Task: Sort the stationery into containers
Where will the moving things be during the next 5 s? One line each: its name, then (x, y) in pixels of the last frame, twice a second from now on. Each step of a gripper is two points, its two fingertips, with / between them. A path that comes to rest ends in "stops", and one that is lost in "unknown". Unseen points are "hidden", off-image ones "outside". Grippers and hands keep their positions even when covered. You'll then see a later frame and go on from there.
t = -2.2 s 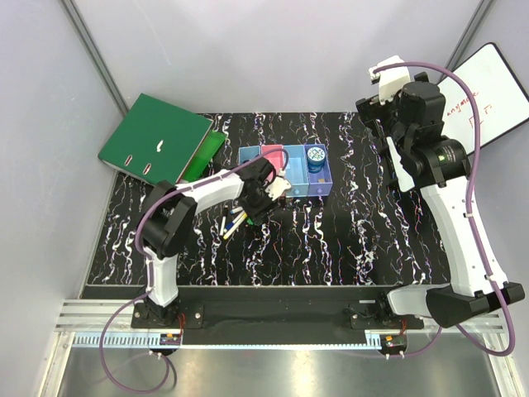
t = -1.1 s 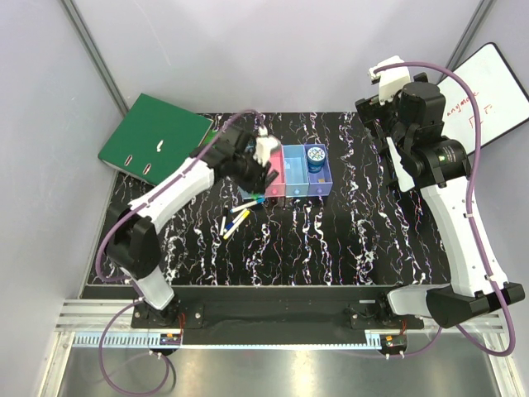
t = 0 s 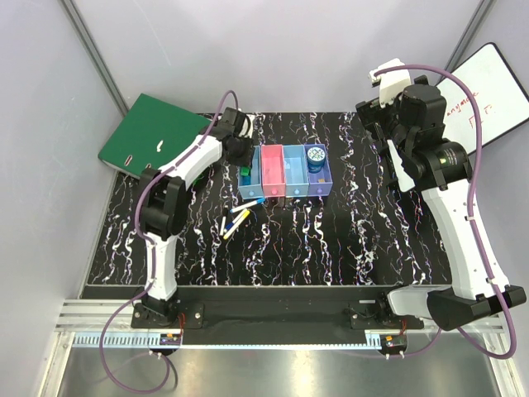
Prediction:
green-capped black highlighter: (246, 165) (248, 167) (256, 173) (256, 173) (257, 173) (262, 174) (263, 175) (259, 173) stops
robot's left gripper: (245, 166)/(250, 167) (246, 167)/(253, 169) (246, 165)/(260, 168) (244, 162)/(256, 165) (246, 164)/(258, 168) (253, 166)/(265, 171) (249, 163)/(260, 169) (243, 158)/(254, 165) (244, 155)/(254, 162) (254, 144)/(270, 153) (259, 166)/(278, 171)

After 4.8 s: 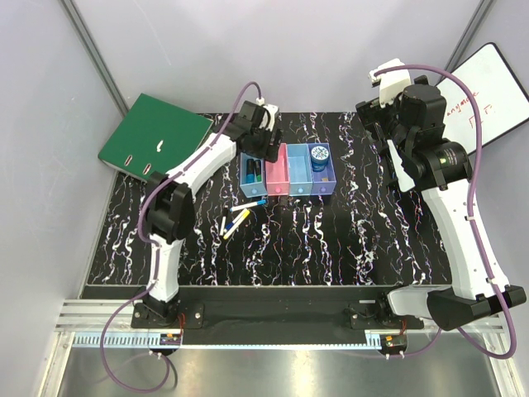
blue jar with patterned lid: (319, 158) (321, 173) (322, 187) (322, 185) (317, 180) (317, 177) stops
robot's left gripper: (257, 153)/(277, 159) (262, 175)/(275, 178) (268, 177)/(268, 177) (266, 177)/(266, 177) (259, 181)/(259, 181) (261, 182)/(261, 182) (263, 182)/(263, 182) (256, 189)/(278, 190) (256, 174)/(278, 174) (237, 158)/(259, 173) (224, 187)/(241, 206)

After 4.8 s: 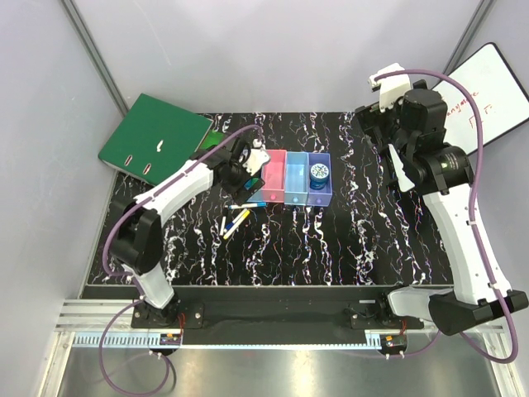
black-capped white marker: (224, 222) (224, 222) (220, 221) (217, 220) (221, 204) (246, 178) (271, 171) (274, 170) (272, 174) (277, 179) (278, 179)
robot's left gripper: (229, 181)/(246, 201) (211, 195)/(229, 208) (216, 205)/(232, 214) (223, 212)/(225, 212) (223, 202)/(225, 203) (254, 154)/(256, 155) (280, 157)/(282, 157) (277, 160)/(278, 160) (270, 159)/(280, 161) (261, 158)/(269, 163) (228, 204)/(235, 211)

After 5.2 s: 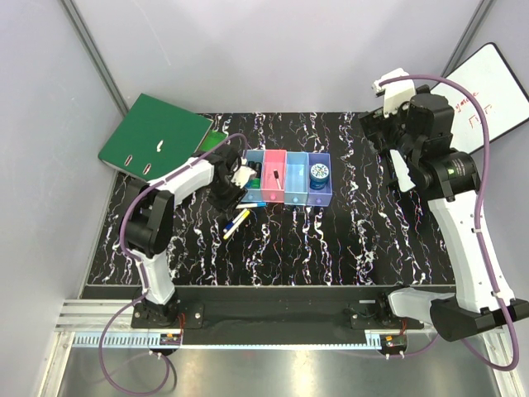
dark-blue-capped white marker: (235, 220) (235, 220) (237, 221) (240, 222) (241, 222) (240, 219) (241, 202) (241, 186) (250, 171) (269, 181) (292, 178)
robot's left gripper: (222, 212)/(230, 218) (220, 220)/(227, 225) (222, 223)/(229, 228) (225, 226)/(232, 231) (229, 226)/(236, 231) (231, 227)/(237, 232) (233, 229)/(234, 229) (232, 200)/(232, 200) (251, 164)/(251, 165) (263, 172)/(263, 173) (284, 166)/(284, 166)
robot's right gripper: (370, 130)/(410, 113) (370, 129)/(410, 112) (370, 127)/(410, 109) (370, 126)/(410, 109) (370, 126)/(410, 109) (370, 126)/(410, 109) (370, 126)/(410, 109) (348, 149)/(381, 130) (315, 174)/(334, 159) (310, 173)/(324, 160) (306, 189)/(317, 180)

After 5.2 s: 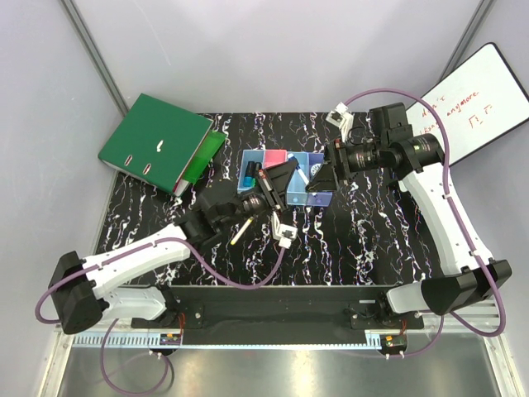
dark-blue-capped white marker: (303, 175) (310, 176) (310, 169) (304, 145) (279, 145) (274, 157) (274, 170) (268, 177) stops
robot's left gripper: (297, 164)/(296, 164) (306, 167)/(306, 167) (304, 155)/(300, 169) (242, 151)/(249, 177) (225, 166)/(233, 194) (224, 161)/(232, 190) (224, 157)/(233, 186) (226, 157)/(235, 186) (240, 186)/(247, 215) (242, 202)/(252, 226) (241, 208)/(254, 227)
robot's right gripper: (305, 190)/(316, 181) (309, 190)/(310, 189) (311, 190)/(312, 189) (299, 152)/(301, 152) (276, 156)/(278, 156) (272, 165)/(273, 165) (269, 178)/(274, 178) (264, 174)/(277, 174) (289, 126)/(310, 119) (313, 94)/(339, 83) (313, 94)/(340, 82)

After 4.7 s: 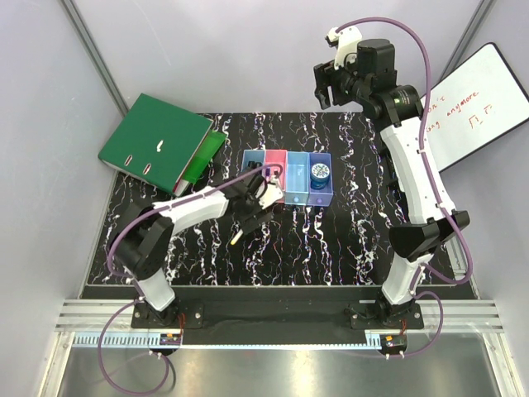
yellow-capped white marker: (243, 229) (244, 231) (243, 230) (253, 208) (269, 187) (283, 175) (297, 164) (297, 171) (297, 179) stops
robot's left gripper: (239, 204)/(251, 227) (243, 215)/(254, 230) (248, 225)/(250, 227) (249, 224)/(249, 224) (283, 162)/(284, 163) (299, 159)/(300, 159) (301, 153)/(302, 154) (293, 166)/(299, 169) (291, 161)/(301, 167) (249, 179)/(256, 199) (234, 204)/(237, 224)
robot's right gripper: (313, 94)/(339, 83) (313, 94)/(340, 82) (313, 90)/(341, 79) (316, 88)/(345, 77) (342, 107)/(374, 95) (355, 116)/(386, 105) (355, 119)/(386, 108) (355, 117)/(386, 107) (354, 117)/(386, 107) (353, 113)/(386, 103) (356, 111)/(390, 101)

